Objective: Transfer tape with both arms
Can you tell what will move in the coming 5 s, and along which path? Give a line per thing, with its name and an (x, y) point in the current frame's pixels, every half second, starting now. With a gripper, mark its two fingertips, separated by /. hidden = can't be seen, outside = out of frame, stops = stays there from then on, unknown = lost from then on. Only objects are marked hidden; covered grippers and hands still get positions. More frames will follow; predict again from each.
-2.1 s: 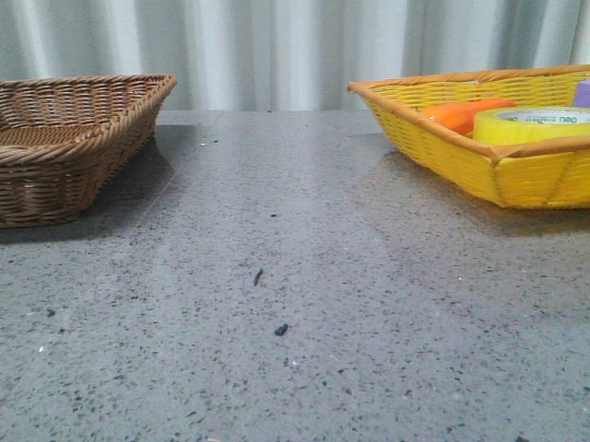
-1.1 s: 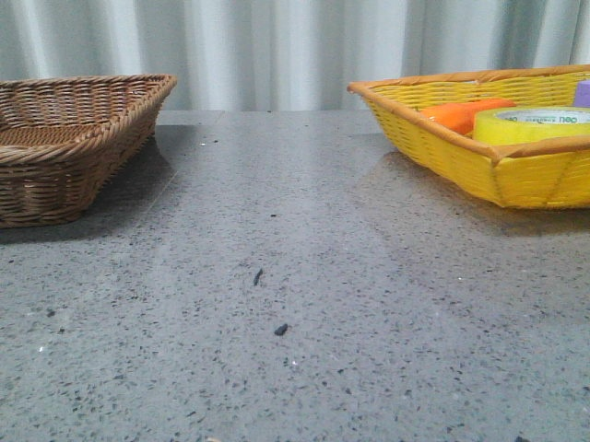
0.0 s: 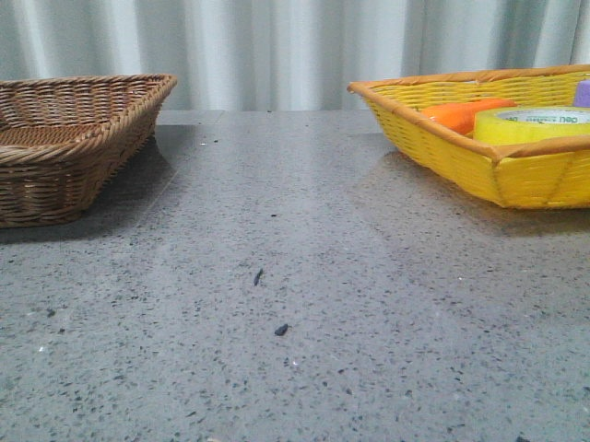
yellow tape roll: (537, 141) (537, 141) (537, 141) (540, 142) (546, 144) hidden (284, 68) (286, 88) (289, 121) (292, 154) (292, 160)
right gripper: outside outside outside outside (485, 150)/(535, 146) outside (215, 72)/(247, 66) outside outside outside outside

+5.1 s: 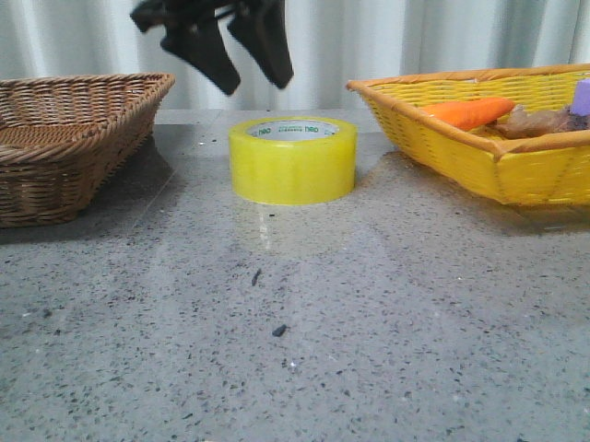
yellow tape roll: (292, 160) (292, 160) (313, 64) hidden (22, 135) stops
left gripper: (230, 93)/(283, 87) (240, 147)/(292, 147) (255, 66)/(278, 63) outside (0, 94)/(14, 87) outside outside outside outside outside outside

